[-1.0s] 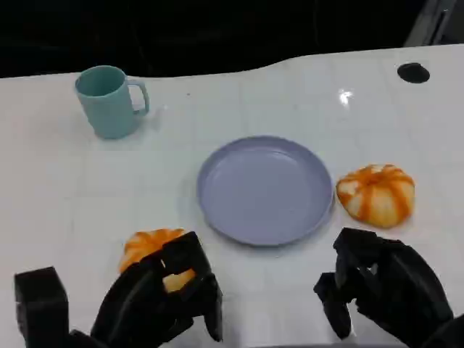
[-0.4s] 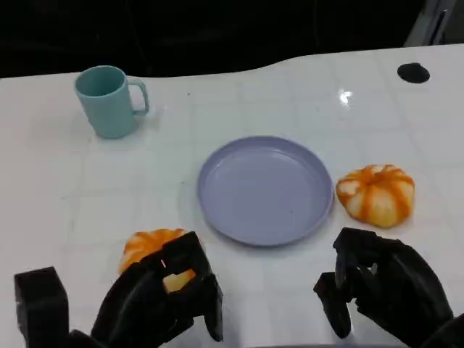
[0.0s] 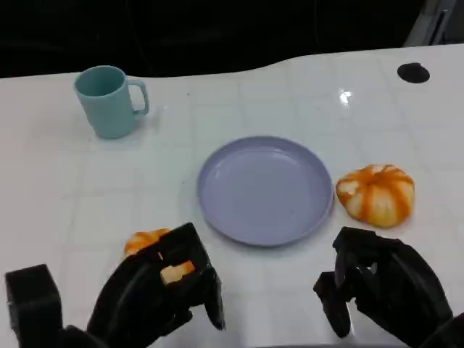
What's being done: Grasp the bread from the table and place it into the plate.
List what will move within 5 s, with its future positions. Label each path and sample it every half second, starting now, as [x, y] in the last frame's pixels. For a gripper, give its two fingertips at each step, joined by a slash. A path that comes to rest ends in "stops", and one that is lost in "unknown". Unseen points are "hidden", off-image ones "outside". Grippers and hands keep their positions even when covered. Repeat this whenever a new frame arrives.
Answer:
orange striped bread bun: [162, 265] [162, 265] [162, 265] [162, 265] [162, 264] [163, 263] [160, 255] [149, 241] [141, 212] [186, 161] [231, 161]
left gripper: [213, 280]/[221, 328] [207, 268]/[225, 208] [169, 283]/[184, 185] [161, 299]/[185, 207] [158, 304]/[185, 227] [158, 300]/[181, 238] [158, 288]/[176, 235] [144, 275]/[164, 223] [138, 250]/[151, 194] [183, 202]/[194, 149] [224, 198]/[238, 147]
right gripper: [316, 288]/[343, 336] [315, 289]/[341, 336] [314, 287]/[341, 335] [312, 290]/[340, 337] [312, 292]/[340, 340] [312, 293]/[341, 341] [314, 293]/[343, 341] [318, 292]/[346, 341] [317, 292]/[345, 341] [317, 294]/[346, 343] [316, 298]/[345, 346]

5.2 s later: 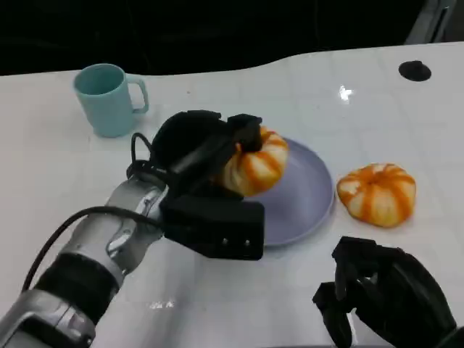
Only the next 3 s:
orange striped bread bun: [249, 161] [262, 183] [265, 192] [268, 202] [270, 207] stops
left gripper: [241, 197]/[255, 146] [243, 203]/[270, 162] [245, 205]/[268, 161] [246, 206]/[266, 161] [237, 221]/[250, 201] [213, 256]/[214, 304] [220, 290]/[220, 347]

